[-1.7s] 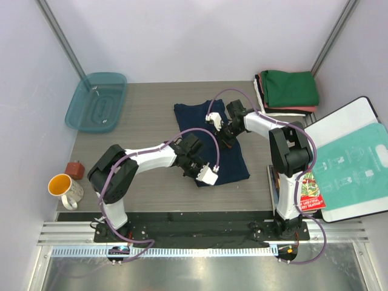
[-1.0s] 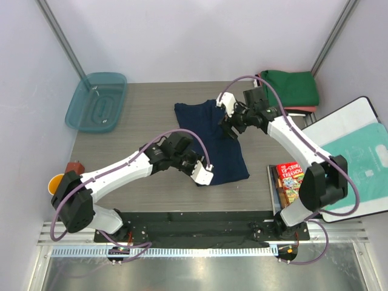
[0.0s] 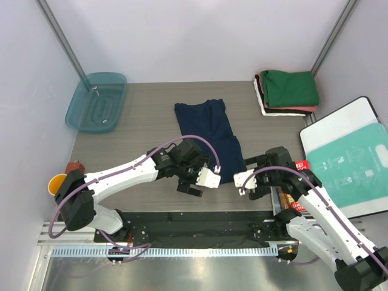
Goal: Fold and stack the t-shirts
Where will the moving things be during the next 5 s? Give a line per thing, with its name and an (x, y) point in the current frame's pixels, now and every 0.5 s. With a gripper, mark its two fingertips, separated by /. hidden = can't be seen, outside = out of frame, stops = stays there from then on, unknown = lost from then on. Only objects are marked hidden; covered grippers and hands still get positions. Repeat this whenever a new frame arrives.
navy blue t-shirt: (210, 142) (210, 142) (210, 142) (210, 142) (210, 142) (210, 142) (210, 143) (210, 146) (214, 157) (214, 155) (213, 152)
left gripper: (201, 194)/(208, 165) (210, 198)/(214, 173) (211, 200)/(213, 178) (206, 201)/(208, 179) (206, 202)/(207, 180) (206, 198)/(205, 181) (202, 193)/(201, 183) (197, 190)/(197, 185) (189, 194)/(190, 190) (184, 188)/(186, 183) (186, 163)/(188, 159)
right gripper: (246, 162)/(250, 198) (242, 164)/(248, 195) (240, 167)/(248, 197) (241, 170)/(250, 199) (242, 172)/(251, 197) (243, 172)/(250, 191) (245, 174)/(248, 185) (246, 176)/(247, 181) (246, 183)/(247, 187) (243, 178)/(245, 182) (238, 158)/(240, 162)

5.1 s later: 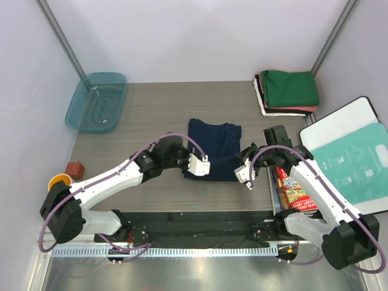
navy blue t-shirt: (213, 152) (213, 147) (213, 145) stops
left gripper: (187, 160)/(189, 156) (190, 141)/(192, 137) (195, 125)/(196, 121) (195, 119)/(190, 104) (193, 121)/(196, 93) (188, 124)/(202, 118) (189, 128)/(201, 129) (190, 128)/(201, 129) (191, 128)/(200, 128) (194, 123)/(200, 122) (197, 124)/(203, 123)
right gripper: (238, 156)/(239, 159) (235, 136)/(237, 140) (235, 125)/(237, 130) (237, 114)/(242, 127) (231, 96)/(245, 108) (244, 129)/(253, 130) (242, 131)/(250, 131) (238, 136)/(247, 135) (235, 141)/(243, 138) (233, 141)/(241, 138) (231, 140)/(239, 137)

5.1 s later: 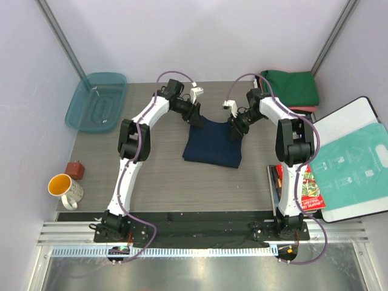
left gripper: (198, 126)/(203, 125) (196, 127)/(202, 126) (197, 127)/(201, 126) (195, 125)/(199, 124) (189, 120)/(194, 118) (184, 116)/(191, 114) (198, 126)/(207, 125) (199, 138)/(209, 134) (209, 161)/(212, 145) (225, 165)/(226, 157) (232, 159)/(232, 154)
right gripper: (231, 139)/(239, 137) (230, 140)/(238, 138) (230, 141)/(238, 139) (229, 142)/(236, 139) (227, 141)/(234, 139) (227, 135)/(236, 132) (240, 139)/(249, 142) (236, 139)/(244, 145) (235, 139)/(242, 147) (234, 138)/(241, 146) (236, 134)/(243, 144)

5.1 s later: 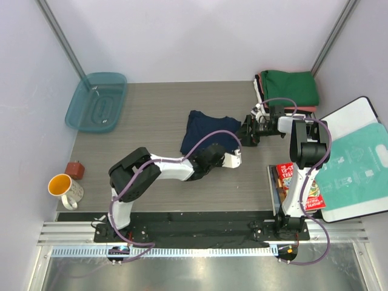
navy blue t-shirt: (212, 137) (216, 132) (217, 130) (219, 127) (220, 125) (219, 125) (219, 125) (219, 124) stops
left gripper: (232, 158)/(232, 153) (240, 146)/(239, 141) (242, 144)/(242, 139) (245, 140)/(244, 136) (246, 136)/(244, 133) (245, 138)/(244, 134) (245, 137)/(244, 134) (245, 137)/(244, 133) (246, 135)/(244, 131) (247, 128)/(246, 124) (247, 127)/(246, 123)
right gripper: (236, 133)/(243, 144) (245, 123)/(250, 141) (247, 122)/(252, 142) (251, 123)/(256, 144) (252, 121)/(257, 143) (247, 118)/(254, 136) (247, 119)/(254, 136) (251, 123)/(257, 140) (251, 121)/(257, 140) (249, 119)/(253, 138) (248, 118)/(253, 135)

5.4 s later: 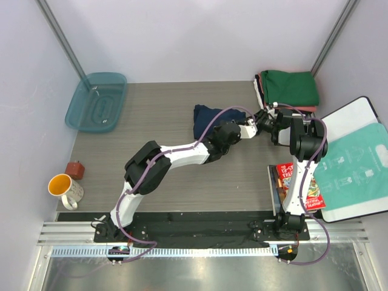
navy blue t-shirt: (219, 124) (218, 127) (223, 125) (239, 116) (245, 109) (256, 97) (268, 85) (277, 73) (273, 67) (273, 62) (278, 64)
left gripper: (246, 130)/(244, 127) (244, 142)/(242, 137) (241, 142)/(230, 128) (228, 144)/(211, 121) (218, 143)/(200, 116) stops
right gripper: (248, 118)/(254, 130) (244, 115)/(247, 119) (244, 110)/(247, 114) (253, 101)/(257, 104) (258, 93)/(262, 95) (265, 81)/(269, 83) (277, 71)/(281, 74) (286, 62)/(291, 65) (283, 58)/(288, 61) (285, 55)/(289, 58) (291, 58)/(295, 61)

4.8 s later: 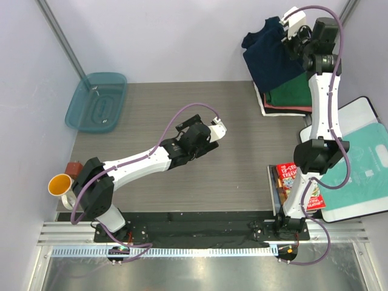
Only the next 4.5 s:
navy blue t-shirt: (272, 56) (285, 75) (295, 90) (293, 88) (289, 77) (282, 68) (279, 68) (274, 62) (269, 64) (269, 73)
right gripper: (287, 52)/(291, 55) (296, 66)/(300, 69) (304, 77)/(308, 81) (303, 74)/(307, 78) (302, 64)/(306, 68) (295, 60)/(300, 64) (291, 61)/(295, 65) (289, 57)/(294, 61) (284, 57)/(289, 61) (281, 64)/(285, 68)

